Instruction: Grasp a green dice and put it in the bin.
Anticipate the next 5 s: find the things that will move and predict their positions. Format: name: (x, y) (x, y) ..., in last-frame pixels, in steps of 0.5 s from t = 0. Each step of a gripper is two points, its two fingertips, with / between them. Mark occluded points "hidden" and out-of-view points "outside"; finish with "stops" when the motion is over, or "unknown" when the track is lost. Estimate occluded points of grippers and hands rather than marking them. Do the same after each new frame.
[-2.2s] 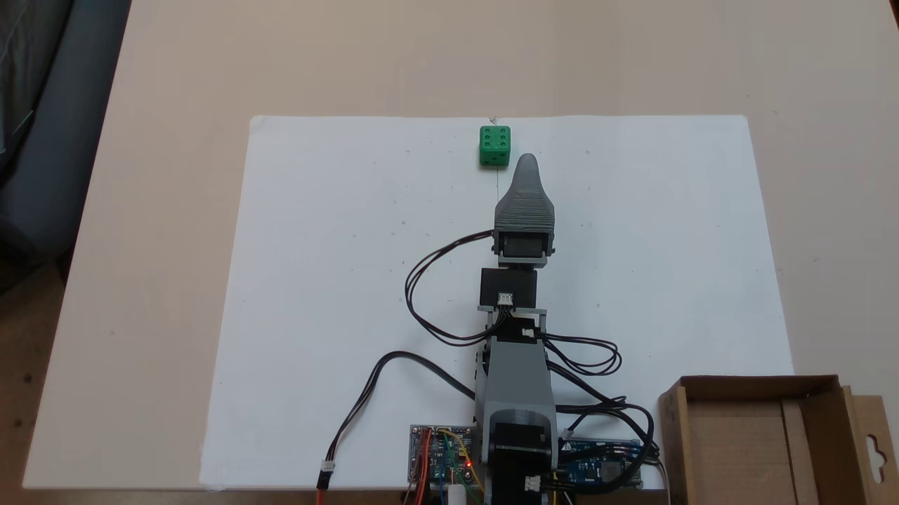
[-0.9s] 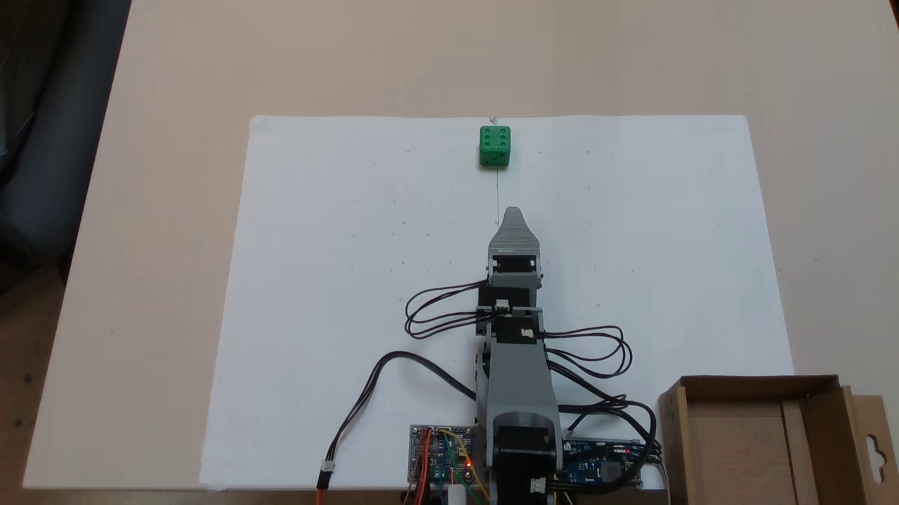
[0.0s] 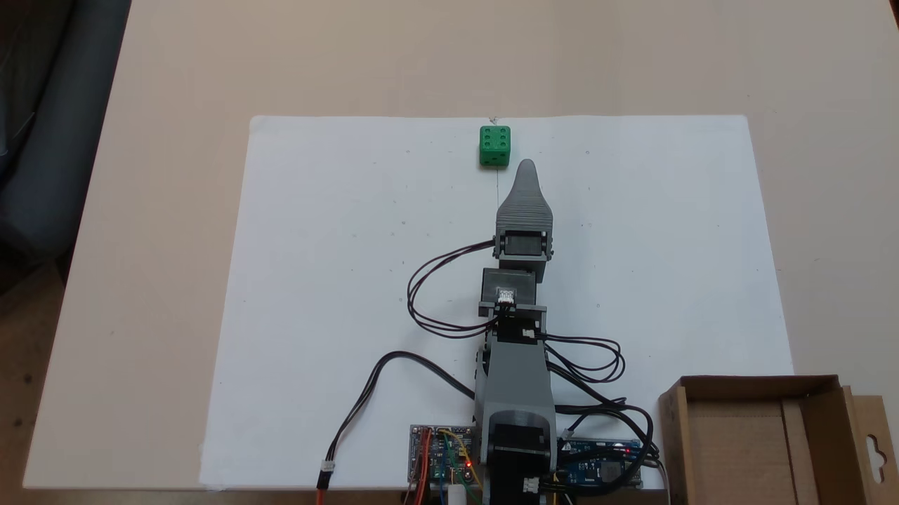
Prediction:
gripper: (527, 151)/(524, 165) (529, 105)/(526, 122) (530, 69)/(526, 109) (535, 8)/(530, 66) (516, 21)/(511, 77) (515, 19)/(509, 71) (516, 19)/(508, 72) (513, 40)/(506, 89) (514, 46)/(505, 93) (491, 48)/(485, 94) (487, 46)/(482, 91)

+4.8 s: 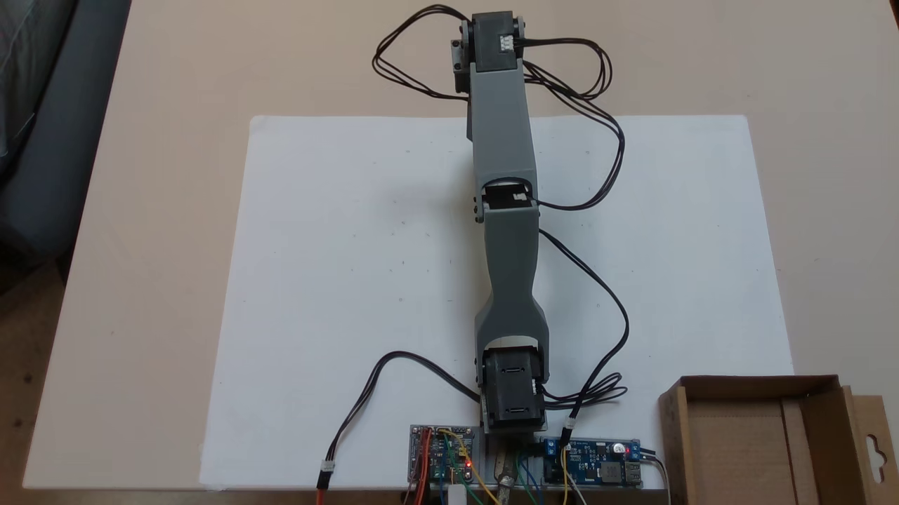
gripper: (485, 42)/(480, 89) (492, 51)/(486, 96) (490, 65)/(485, 107) (496, 73)/(490, 113) (497, 79)/(491, 118) (497, 81)/(491, 120) (494, 86)/(489, 121) (492, 97)/(489, 118) (493, 96)/(490, 117) (507, 63)/(503, 88) (589, 56)/(578, 80)

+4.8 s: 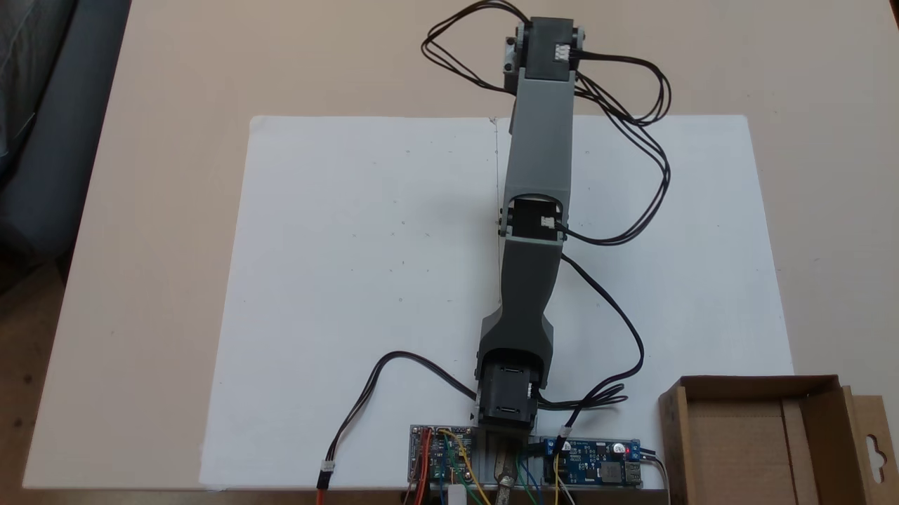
gripper: (542, 54)/(535, 79) (709, 89)/(690, 113) (843, 205)/(813, 223) outside/(866, 360) (885, 418)/(844, 429) outside/(837, 431) (881, 231)/(820, 269) (750, 74)/(709, 128) (618, 11)/(601, 72) (524, 35)/(521, 90) (516, 41)/(514, 90)

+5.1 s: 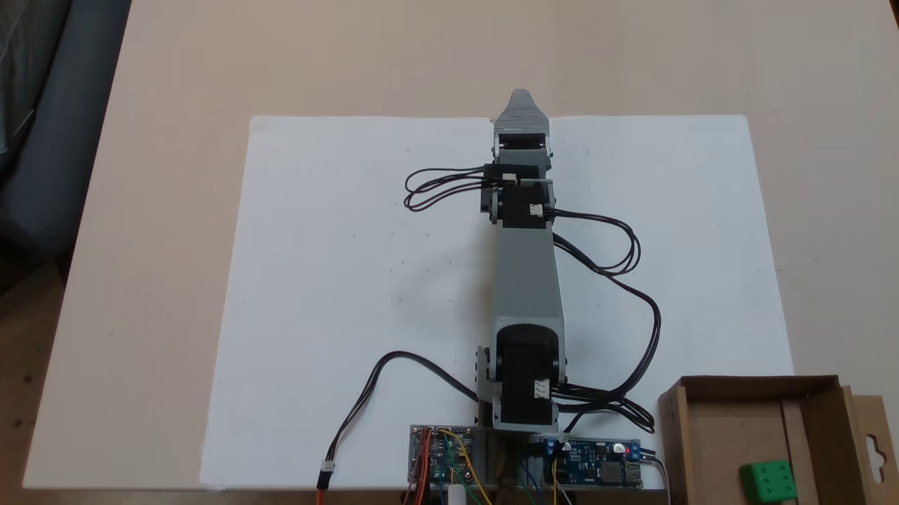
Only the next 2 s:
gripper: (518, 44)/(515, 91) (516, 100)/(513, 137) (523, 136)/(520, 158) (525, 158)/(522, 161) (522, 158)/(518, 161)

